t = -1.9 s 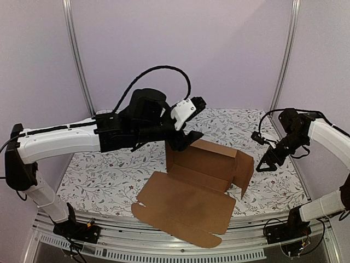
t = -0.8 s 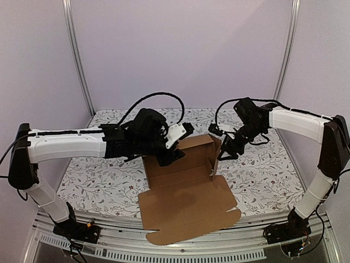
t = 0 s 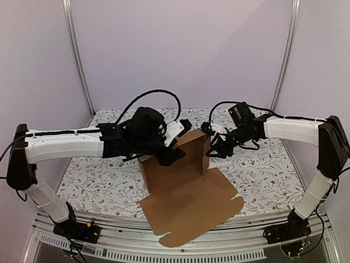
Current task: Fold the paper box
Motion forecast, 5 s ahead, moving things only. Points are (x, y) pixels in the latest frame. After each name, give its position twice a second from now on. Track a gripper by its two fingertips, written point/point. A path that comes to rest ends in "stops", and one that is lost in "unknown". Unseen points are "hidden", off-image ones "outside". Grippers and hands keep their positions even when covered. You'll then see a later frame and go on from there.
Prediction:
brown cardboard box: (186, 188) (182, 186) (182, 186) (182, 186) (182, 186) (182, 186) (183, 184) (183, 183) (178, 180) (178, 175) (178, 175)
robot's left gripper: (176, 143)/(185, 155) (170, 117)/(179, 123) (174, 130)/(183, 136) (177, 129)/(185, 134) (176, 129)/(184, 134) (178, 130)/(186, 135) (178, 131)/(186, 135) (172, 131)/(179, 133) (176, 129)/(182, 128) (175, 126)/(180, 123) (173, 124)/(176, 120)
robot's right gripper: (207, 155)/(210, 147) (207, 152)/(209, 144) (211, 144)/(214, 136) (221, 140)/(223, 131) (209, 146)/(211, 137) (200, 148)/(201, 138) (193, 149)/(195, 141) (189, 145)/(192, 139) (185, 145)/(188, 138) (182, 140)/(185, 135) (180, 134)/(181, 133)

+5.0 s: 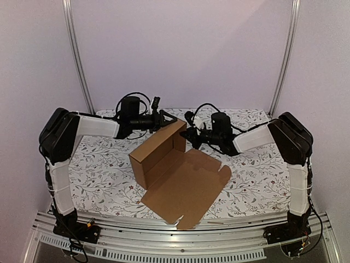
brown cardboard box: (178, 175) (179, 173) (180, 170) (178, 171) (180, 175) (184, 181) (181, 180) (186, 180) (199, 181) (213, 182) (212, 183)
robot's left gripper: (172, 124)/(176, 120) (161, 121)/(166, 117) (151, 133)/(159, 131) (161, 132)/(168, 130) (156, 145)/(163, 143) (157, 149)/(164, 147) (158, 145)/(164, 144) (156, 143)/(164, 141) (144, 148)/(152, 146) (147, 147)/(155, 145) (154, 162)/(161, 159)
robot's right gripper: (180, 134)/(181, 133) (180, 134)/(180, 133) (183, 123)/(184, 122) (175, 131)/(176, 131) (174, 137)/(175, 136) (173, 148)/(174, 146) (173, 146)/(174, 146) (177, 148)/(178, 148) (205, 157)/(205, 156) (210, 162)/(211, 159) (207, 161)/(208, 158)

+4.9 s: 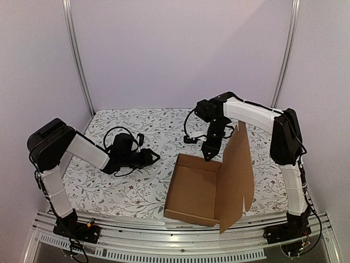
brown cardboard box: (214, 182) (198, 184) (198, 185) (206, 186) (218, 186) (227, 187) (220, 189) (220, 189) (218, 191) (213, 189) (206, 189)
robot's left gripper: (153, 160)/(160, 157) (156, 165)/(163, 162) (153, 167)/(160, 165) (154, 166)/(160, 164) (158, 164)/(163, 161) (180, 155)/(185, 153) (184, 157)/(189, 154) (184, 157)/(188, 154) (174, 160)/(181, 158) (153, 175)/(162, 174) (146, 173)/(155, 172)
robot's right gripper: (207, 161)/(208, 157) (201, 161)/(203, 154) (201, 165)/(204, 157) (204, 167)/(206, 162) (202, 159)/(203, 157) (193, 149)/(193, 148) (193, 147)/(194, 146) (193, 145)/(193, 144) (191, 150)/(191, 149) (190, 161)/(190, 161) (197, 172)/(198, 165)

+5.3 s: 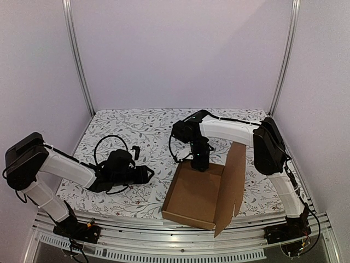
brown cardboard box: (208, 189) (213, 186) (216, 184) (219, 181) (204, 181) (189, 182) (188, 182) (188, 182) (189, 183) (190, 184) (192, 185)
robot's left gripper: (145, 173)/(153, 172) (145, 174)/(153, 173) (146, 171)/(154, 171) (154, 155)/(162, 155) (141, 147)/(151, 147) (147, 142)/(157, 144) (146, 140)/(156, 141) (158, 140)/(166, 140) (162, 143)/(169, 143) (164, 147)/(170, 146) (164, 148)/(171, 147)
robot's right gripper: (203, 171)/(204, 162) (206, 167)/(206, 163) (203, 165)/(203, 164) (189, 147)/(190, 146) (188, 133)/(189, 131) (197, 144)/(204, 135) (213, 105)/(219, 103) (186, 136)/(191, 133) (188, 151)/(193, 149) (188, 145)/(192, 141) (181, 147)/(183, 145)

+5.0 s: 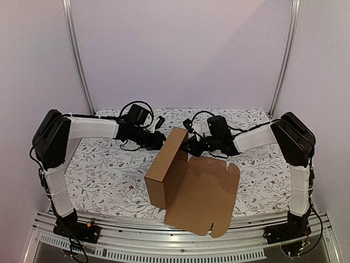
robot's left gripper: (164, 148)/(171, 147) (164, 149)/(170, 149) (163, 152)/(170, 151) (163, 151)/(170, 151) (164, 151)/(171, 151) (163, 152)/(170, 152) (166, 151)/(172, 151) (154, 147)/(163, 146) (137, 125)/(147, 125) (148, 145)/(156, 148) (177, 169)/(178, 170)
robot's right gripper: (181, 147)/(183, 145) (177, 147)/(179, 145) (177, 147)/(178, 146) (176, 147)/(180, 143) (175, 143)/(177, 141) (177, 143)/(179, 142) (179, 142)/(180, 141) (188, 141)/(194, 137) (202, 143)/(205, 136) (194, 159)/(195, 157) (206, 163)/(207, 158)

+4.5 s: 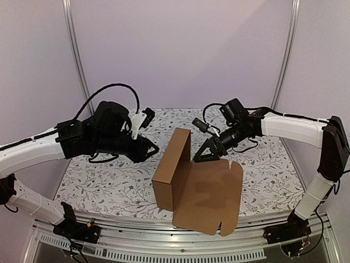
brown cardboard box: (197, 184) (197, 184) (197, 184) (197, 184) (197, 184) (197, 184) (195, 184) (171, 184) (154, 182) (152, 166) (156, 160)
robot's left gripper: (151, 146)/(158, 150) (177, 170)/(178, 171) (166, 147)/(172, 152) (148, 143)/(160, 148) (144, 149)/(156, 153) (164, 130)/(181, 137) (175, 142)/(189, 156) (144, 146)/(156, 156) (121, 143)/(133, 146) (116, 146)/(126, 146) (132, 173)/(142, 172)
robot's right gripper: (195, 160)/(196, 157) (206, 163)/(207, 158) (207, 163)/(208, 158) (206, 155)/(209, 150) (184, 156)/(187, 158) (218, 133)/(222, 136) (235, 138)/(241, 136) (236, 140)/(243, 137) stops

